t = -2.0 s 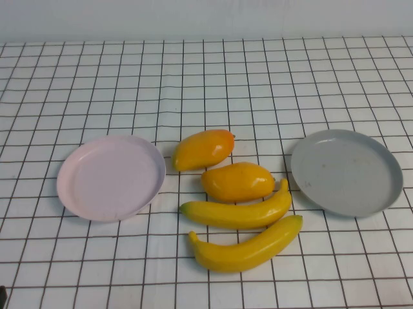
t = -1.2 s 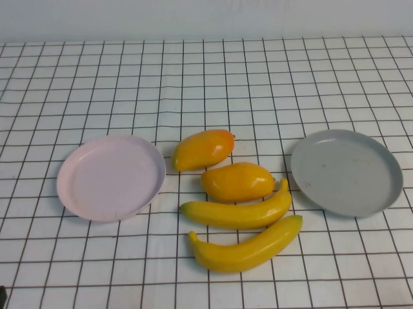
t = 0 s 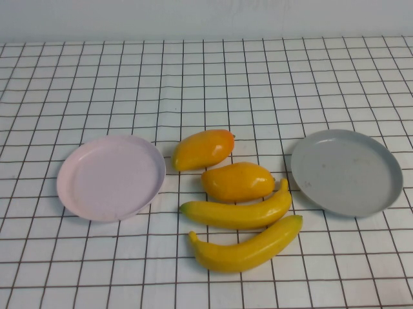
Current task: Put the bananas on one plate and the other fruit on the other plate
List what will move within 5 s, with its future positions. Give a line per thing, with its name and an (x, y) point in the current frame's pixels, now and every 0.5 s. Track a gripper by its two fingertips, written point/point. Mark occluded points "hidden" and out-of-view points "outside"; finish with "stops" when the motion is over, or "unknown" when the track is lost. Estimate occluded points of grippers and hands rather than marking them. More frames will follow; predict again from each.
yellow-orange mango: (238, 182) (238, 182) (238, 182) (238, 182) (238, 181) (224, 177) (158, 166) (106, 157) (110, 158) (108, 162) (108, 162)
red-tipped mango: (203, 150) (203, 150) (203, 150) (203, 150) (203, 150) (203, 150) (203, 150) (203, 150) (203, 150) (205, 149) (215, 145)
robot's left gripper: outside (39, 233)/(39, 233) (137, 251)/(158, 284) (216, 171)/(236, 211) (236, 152)/(251, 186) (233, 167)/(244, 195) (178, 127)/(195, 158) (92, 153)/(121, 172) (89, 138)/(120, 159) (195, 136)/(209, 169) (213, 134)/(226, 164)

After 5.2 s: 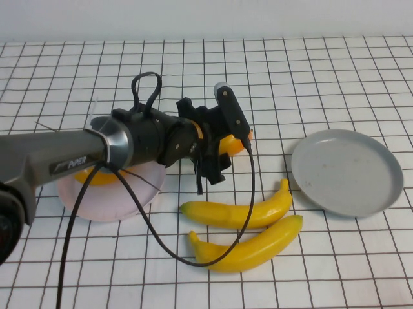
red-tipped mango: (219, 144) (214, 140) (187, 137) (110, 189) (111, 199) stops
robot's left gripper: (213, 131)/(225, 157) (210, 128)/(221, 150) (177, 118)/(192, 143) (100, 166)/(128, 194) (84, 138)/(88, 140) (48, 204)/(48, 204) (23, 236)/(23, 236) outside outside outside outside

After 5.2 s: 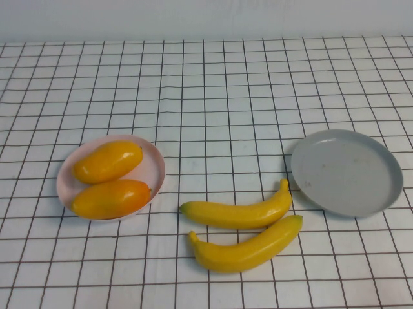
yellow banana: (246, 251) (246, 251) (246, 251) (246, 251) (246, 251) (246, 251) (246, 236) (245, 218) (336, 172) (362, 168) (378, 166)
robot's right gripper: outside outside outside outside (368, 192)/(368, 190) (291, 271)/(288, 234) (240, 263)/(235, 234) (249, 280)/(243, 255) (305, 182)/(317, 161) (352, 169)/(371, 157) (330, 144)/(353, 129)

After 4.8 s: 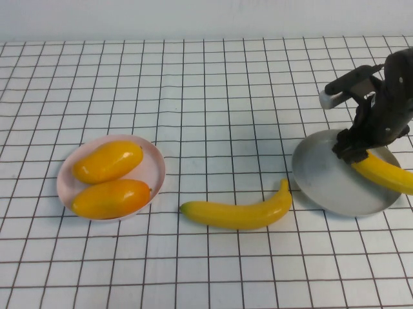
yellow banana: (378, 166) (378, 166) (378, 166) (378, 166) (384, 165) stops
yellow banana: (239, 213) (239, 213) (240, 211) (241, 209) (287, 167) (343, 149) (362, 161) (363, 171) (364, 179) stops
grey plate: (347, 173) (347, 173) (347, 173) (347, 173) (359, 172) (368, 171) stops
robot's right gripper: (347, 159)/(371, 145) (268, 173)/(280, 149) (229, 223)/(227, 195) (221, 237)/(221, 211) (238, 187)/(246, 171) (330, 133)/(345, 125) (320, 156)/(341, 148) (344, 114)/(345, 113) (402, 94)/(402, 94) outside outside

